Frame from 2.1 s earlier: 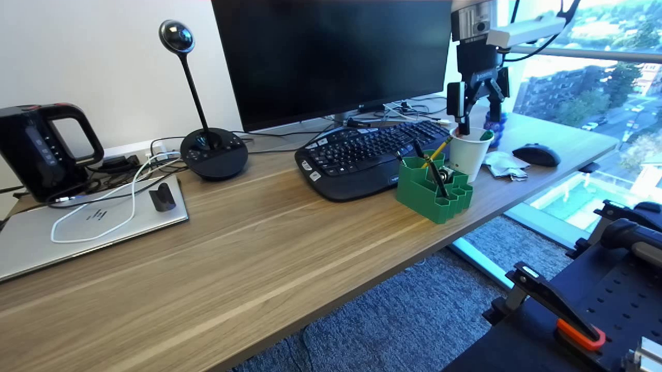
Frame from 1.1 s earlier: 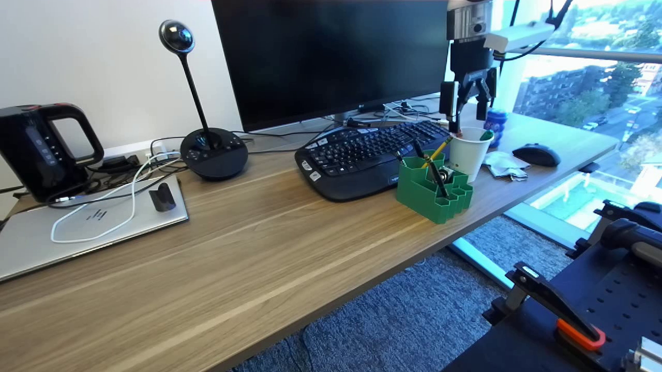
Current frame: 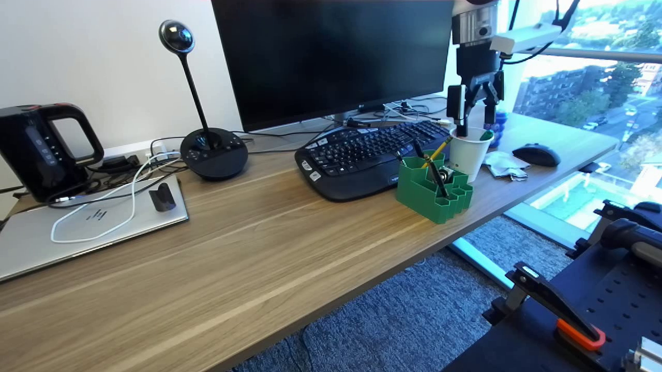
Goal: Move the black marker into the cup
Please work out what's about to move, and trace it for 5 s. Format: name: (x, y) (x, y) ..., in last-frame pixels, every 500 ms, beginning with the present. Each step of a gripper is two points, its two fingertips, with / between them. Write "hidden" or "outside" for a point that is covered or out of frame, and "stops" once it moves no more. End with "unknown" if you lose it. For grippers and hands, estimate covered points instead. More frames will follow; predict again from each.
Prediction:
white paper cup: (469, 154) (469, 154) (469, 154) (474, 152) (481, 151) (488, 149) (486, 150) stops
gripper: (489, 123)/(463, 136) (491, 125)/(466, 137) (495, 128)/(470, 140) (494, 130)/(472, 141) (488, 136)/(478, 141) (484, 139)/(483, 139) (483, 138)/(482, 139) (487, 133)/(476, 138) (493, 124)/(469, 135) (483, 114)/(459, 125) (473, 110)/(451, 119)

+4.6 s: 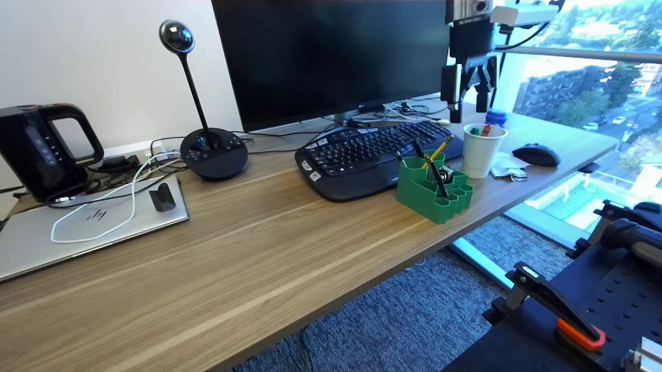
gripper: (481, 112)/(457, 122) (471, 111)/(449, 120) (457, 114)/(434, 123) (452, 124)/(427, 134) (451, 134)/(426, 145) (451, 140)/(425, 151) (449, 141)/(423, 153) (441, 135)/(415, 147) (437, 132)/(410, 143) (440, 133)/(414, 145) (442, 132)/(415, 144)

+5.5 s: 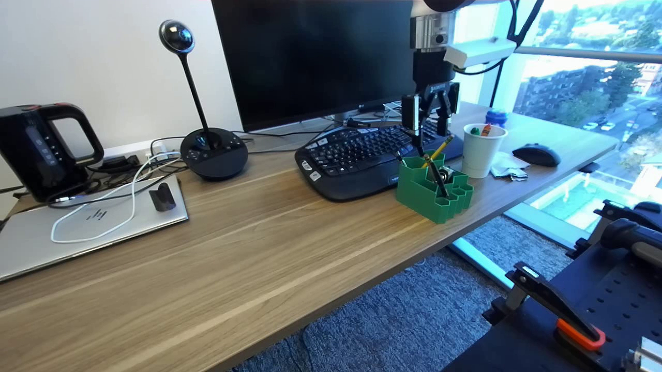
black marker: (425, 164) (428, 164) (430, 163) (431, 150) (432, 137) (432, 125) (435, 118) (437, 112) (439, 105) (446, 92) (464, 79)
green desk organizer: (432, 190) (432, 190) (432, 190) (436, 186) (440, 182) (444, 179) stops
gripper: (441, 135)/(418, 145) (435, 142)/(425, 146) (432, 143)/(428, 145) (431, 142)/(427, 144) (430, 123)/(426, 125) (437, 102)/(433, 104) (441, 97)/(437, 99) (441, 94)/(437, 95) (444, 85)/(439, 87) (449, 71)/(445, 72) (467, 58)/(463, 59)

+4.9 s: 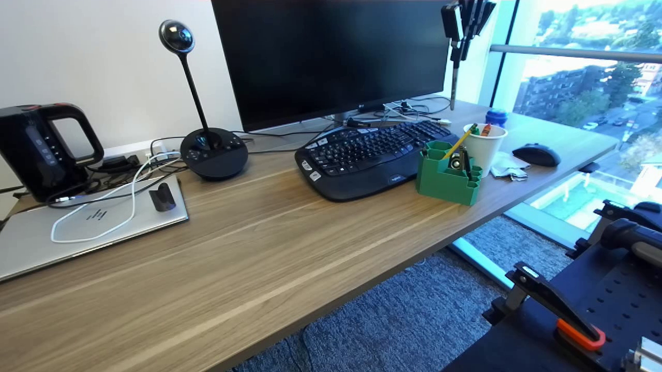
black marker: (455, 80) (490, 77) (502, 90) (495, 100) (485, 119) (476, 141) (473, 148) stops
gripper: (460, 61)/(456, 62) (494, 56)/(490, 57) (507, 66)/(504, 67) (499, 78)/(496, 80) (494, 89)/(491, 90) (497, 98)/(492, 101) (502, 93)/(487, 101) (506, 83)/(488, 93) (516, 57)/(497, 65) (511, 62)/(488, 70) (504, 66)/(478, 75)

